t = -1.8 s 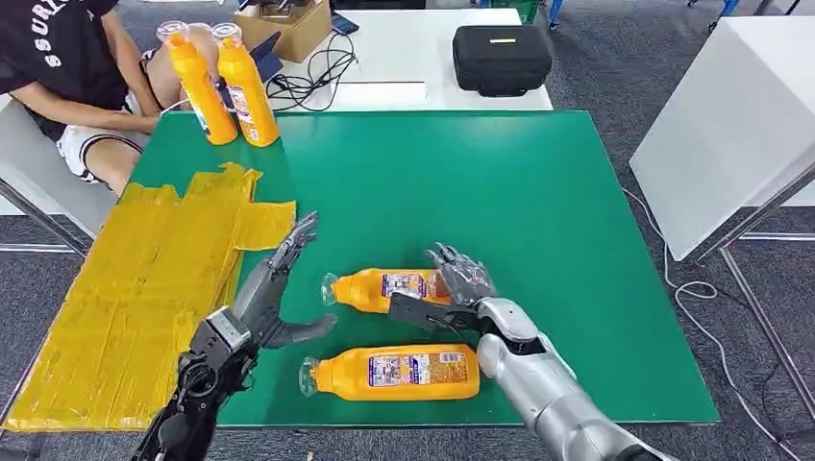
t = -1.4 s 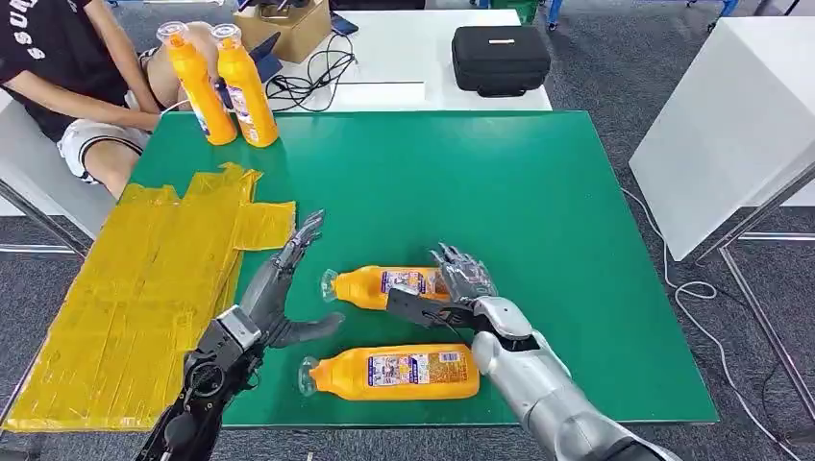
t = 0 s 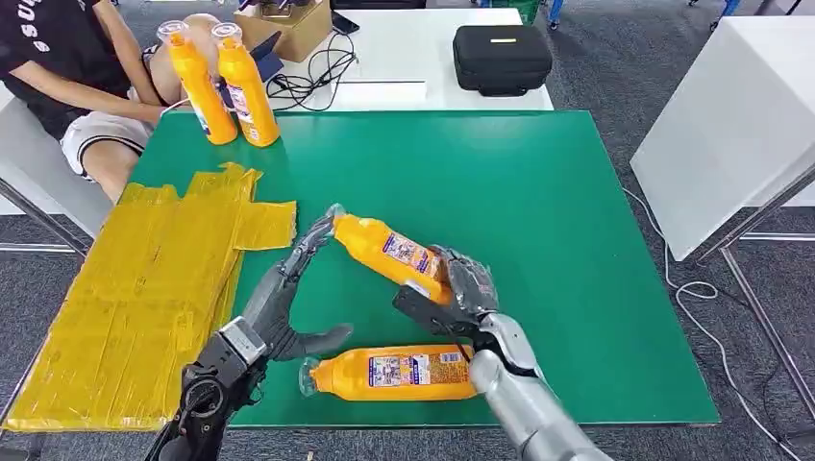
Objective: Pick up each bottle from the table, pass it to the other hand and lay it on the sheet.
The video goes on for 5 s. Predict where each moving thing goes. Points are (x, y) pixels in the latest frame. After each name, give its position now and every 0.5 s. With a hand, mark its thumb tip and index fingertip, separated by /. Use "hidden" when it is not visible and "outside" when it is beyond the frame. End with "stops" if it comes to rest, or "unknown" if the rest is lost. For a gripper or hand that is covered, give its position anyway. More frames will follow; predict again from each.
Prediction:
orange detergent bottle: (396, 256) (410, 245) (390, 259) (377, 264) (357, 278) (346, 293) (339, 305) (302, 293) (260, 261) (234, 223) (227, 232)
left robot hand: (352, 329)/(334, 216) (360, 311)/(334, 210) (374, 295)/(350, 199) (383, 295)/(369, 197) (376, 295)/(362, 203) (362, 298)/(349, 219) (356, 309)/(342, 242) (334, 295)/(305, 236) (303, 267)/(264, 209) (273, 250)/(277, 187) (259, 261)/(284, 208)
right robot hand: (418, 298)/(430, 247) (426, 302)/(457, 245) (416, 315)/(448, 252) (404, 320)/(434, 255) (382, 332)/(407, 268) (368, 344)/(390, 280) (361, 353)/(381, 289) (369, 363)/(404, 286) (399, 365)/(454, 281) (437, 354)/(498, 273) (446, 346)/(506, 266)

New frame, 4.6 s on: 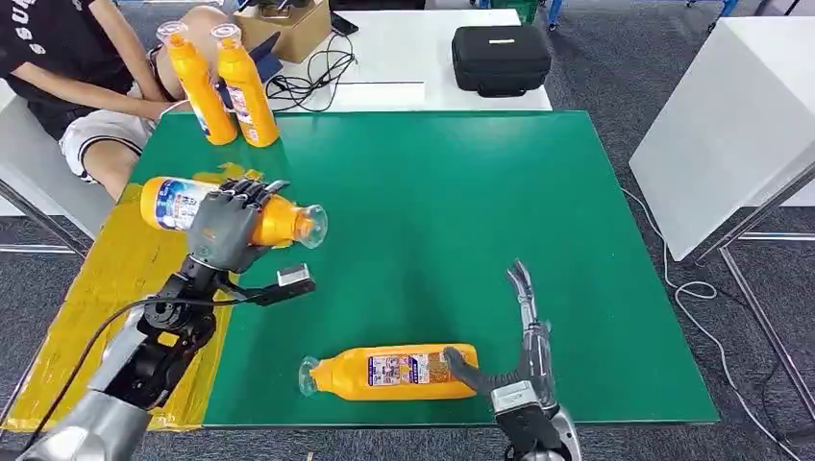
orange detergent bottle: (229, 213) (225, 236) (217, 251) (216, 260) (229, 265) (249, 271) (252, 271) (252, 271) (254, 273) (190, 191) (163, 115)
orange detergent bottle: (393, 373) (393, 373) (393, 373) (393, 373) (393, 373) (393, 373) (393, 373) (393, 373) (393, 373) (392, 360) (392, 342)
left robot hand: (265, 247)/(288, 183) (257, 263)/(281, 211) (251, 271)/(269, 223) (251, 275)/(264, 228) (268, 275)/(272, 228) (314, 299)/(323, 235) (255, 306)/(306, 217) (297, 316)/(311, 228) (342, 322)/(337, 242) (352, 332)/(346, 254) (348, 338)/(342, 264)
right robot hand: (447, 350)/(508, 270) (447, 343)/(508, 264) (453, 331)/(515, 254) (457, 325)/(521, 252) (460, 323)/(522, 253) (459, 338)/(518, 266) (445, 353)/(495, 276) (432, 364)/(455, 286) (425, 376)/(431, 299) (408, 385)/(401, 306) (402, 386)/(388, 314)
human hand on the left: (177, 102)/(186, 110) (177, 102)/(186, 110) (177, 102)/(186, 110) (177, 102)/(186, 110) (177, 102)/(186, 110) (176, 104)/(185, 112) (178, 102)/(186, 110) (160, 148)/(162, 168) (215, 223)/(206, 241) (161, 144)/(171, 182) (172, 146)/(185, 163)

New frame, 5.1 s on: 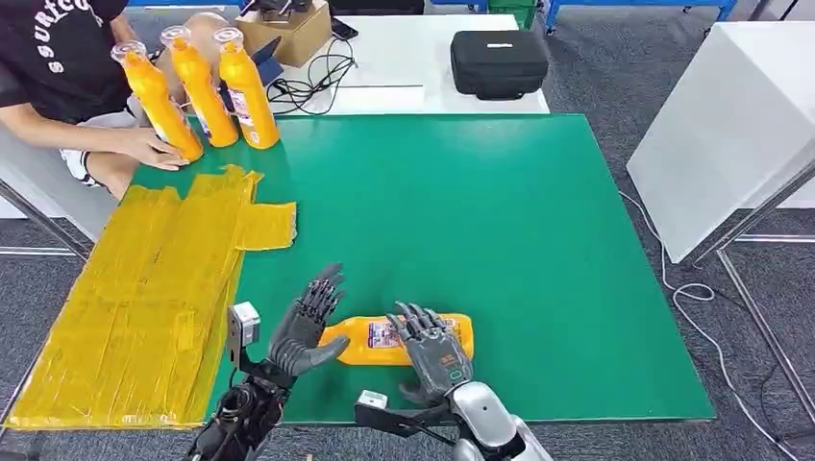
orange detergent bottle: (392, 340) (392, 340) (392, 340) (393, 339) (394, 338) (400, 336) (413, 331) (453, 308) (434, 283) (413, 267) (392, 253)
left robot hand: (348, 339)/(341, 265) (345, 340)/(338, 268) (342, 342)/(334, 270) (342, 346)/(331, 272) (342, 352)/(330, 274) (341, 360)/(325, 278) (344, 364)/(329, 280) (312, 350)/(283, 267) (337, 332)/(312, 239) (334, 307)/(310, 218) (323, 281)/(299, 199)
right robot hand: (401, 386)/(387, 315) (410, 382)/(403, 309) (419, 377)/(418, 304) (426, 374)/(428, 304) (432, 371)/(435, 307) (442, 368)/(446, 309) (448, 367)/(456, 309) (492, 372)/(507, 306) (469, 335)/(497, 275) (450, 319)/(475, 258) (430, 308)/(449, 245)
human hand on the left: (176, 149)/(189, 162) (156, 156)/(161, 179) (135, 164)/(134, 196) (125, 160)/(117, 197) (121, 150)/(106, 187) (115, 140)/(94, 180) stops

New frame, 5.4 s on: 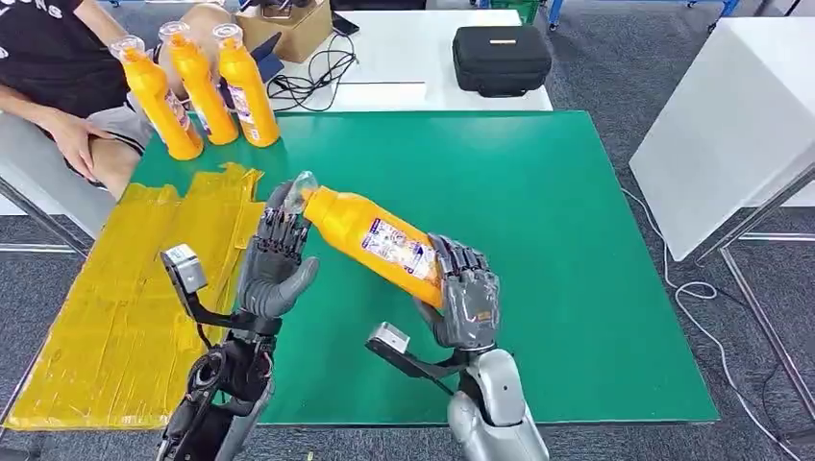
orange detergent bottle: (374, 242) (403, 211) (436, 203) (417, 219) (369, 238) (342, 243) (327, 246) (313, 241) (299, 230) (291, 222) (290, 227)
left robot hand: (315, 260)/(290, 183) (266, 253)/(242, 197) (254, 242)/(232, 193) (268, 235)/(247, 186) (282, 233)/(262, 181) (279, 230)/(260, 182) (269, 228)/(249, 185) (286, 227)/(274, 182) (299, 221)/(290, 172) (300, 213)/(285, 166) (303, 217)/(286, 174)
right robot hand: (415, 299)/(428, 234) (443, 273)/(472, 209) (472, 265)/(508, 205) (458, 277)/(484, 215) (424, 288)/(431, 223) (400, 291)/(401, 227) (386, 295)/(385, 232) (376, 290)/(373, 224) (367, 280)/(364, 213) (358, 275)/(360, 206) (352, 279)/(358, 210)

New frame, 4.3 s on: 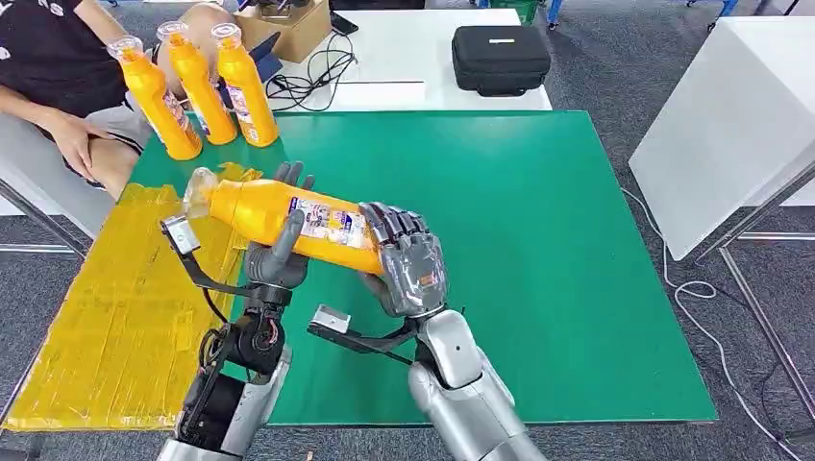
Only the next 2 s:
left robot hand: (299, 211)/(284, 163) (302, 216)/(285, 171) (306, 220)/(288, 177) (320, 235)/(293, 188) (313, 249)/(313, 191)
right robot hand: (360, 273)/(360, 205) (355, 277)/(359, 209) (349, 282)/(359, 211) (359, 298)/(394, 223) (403, 299)/(465, 224)

